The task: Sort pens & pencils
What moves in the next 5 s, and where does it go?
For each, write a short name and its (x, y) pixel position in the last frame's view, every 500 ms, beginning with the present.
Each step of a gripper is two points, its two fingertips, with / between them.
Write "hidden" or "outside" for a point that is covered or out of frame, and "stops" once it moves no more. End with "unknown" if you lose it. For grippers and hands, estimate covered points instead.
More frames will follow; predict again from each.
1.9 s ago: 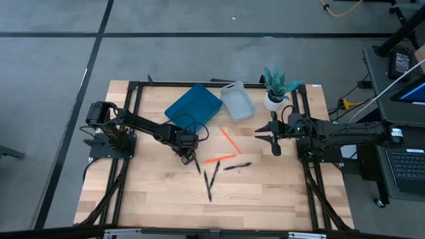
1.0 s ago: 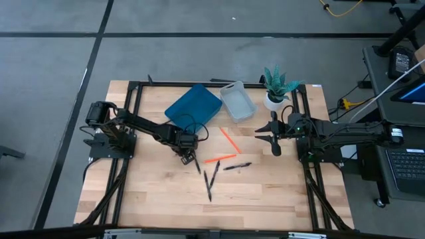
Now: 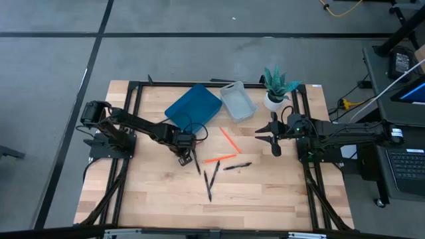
red pencil: (188, 145) (196, 141) (199, 133) (197, 121) (197, 113) (195, 107) (192, 104) (189, 105) (190, 108) (187, 113) (187, 113)
robot's left gripper: (185, 151)/(185, 151) (190, 144)/(191, 144) (193, 135)/(193, 136) (191, 121)/(192, 122) (195, 116)/(195, 117) (193, 111)/(193, 112) (189, 108)/(189, 108) (185, 108)/(185, 109) (187, 111)/(187, 112) (185, 113)/(186, 114) (188, 108)/(189, 110)

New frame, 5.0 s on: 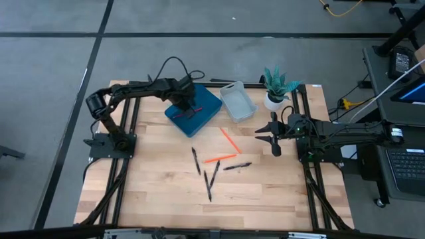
robot's left gripper: (188, 108)/(189, 110) (201, 104)/(202, 106) (196, 124)/(196, 126) (191, 138)/(191, 140) (185, 150)/(185, 152) (182, 157)/(182, 158) stops
robot's right gripper: (255, 138)/(255, 133) (255, 137)/(255, 132) (254, 139)/(253, 134) (251, 143)/(251, 137) (234, 144)/(235, 139) (235, 138)/(237, 134) (232, 143)/(234, 138) (230, 143)/(234, 137) (231, 144)/(235, 138) stops

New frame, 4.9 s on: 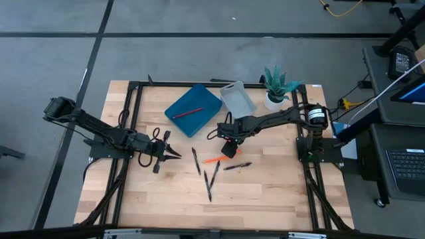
orange pencil: (230, 140) (230, 140) (230, 140) (229, 140) (225, 140) (222, 136) (218, 132) (217, 129) (216, 127) (212, 125) (212, 129)
robot's left gripper: (182, 157)/(181, 158) (182, 157)/(181, 158) (182, 157)/(181, 158) (182, 157)/(181, 158) (182, 157)/(181, 158) (182, 154)/(182, 156) (183, 152)/(183, 154) (184, 147)/(184, 149) (184, 147)/(184, 149) (185, 146)/(185, 147) (193, 137)/(193, 139)
robot's right gripper: (231, 147)/(235, 141) (233, 146)/(234, 143) (233, 145)/(234, 144) (232, 145)/(233, 144) (228, 143)/(229, 142) (224, 138)/(224, 137) (221, 134)/(221, 132) (222, 131)/(222, 129) (221, 129)/(222, 128) (216, 126)/(216, 125) (215, 127)/(215, 126)

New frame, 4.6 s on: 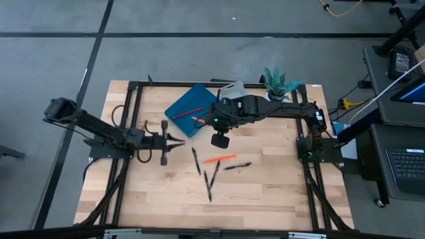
orange pencil: (212, 124) (212, 131) (213, 137) (213, 143) stops
robot's left gripper: (186, 142)/(186, 143) (194, 137)/(194, 138) (192, 136)/(192, 137) (189, 139)/(189, 140) (188, 146)/(188, 148) stops
robot's right gripper: (215, 126)/(215, 126) (215, 127)/(215, 127) (222, 134)/(222, 134) (218, 130)/(219, 129) (226, 131)/(226, 130) (227, 137)/(227, 135) (225, 139)/(225, 135) (223, 140)/(223, 137) (222, 141)/(222, 138) (221, 146)/(221, 142) (222, 147)/(222, 144)

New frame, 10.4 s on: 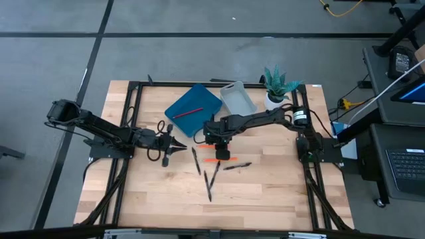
orange pencil: (214, 146) (214, 146) (214, 146) (215, 147) (215, 149) (215, 151) (215, 151) (212, 148) (210, 146) (204, 150) (200, 153)
robot's right gripper: (218, 149)/(218, 145) (220, 148)/(220, 147) (220, 148)/(220, 148) (221, 150)/(221, 150) (221, 153)/(221, 152) (221, 152)/(220, 150) (220, 150)/(220, 148) (219, 148)/(219, 148) (215, 147)/(215, 147) (209, 152)/(209, 152) (200, 153)/(200, 153)

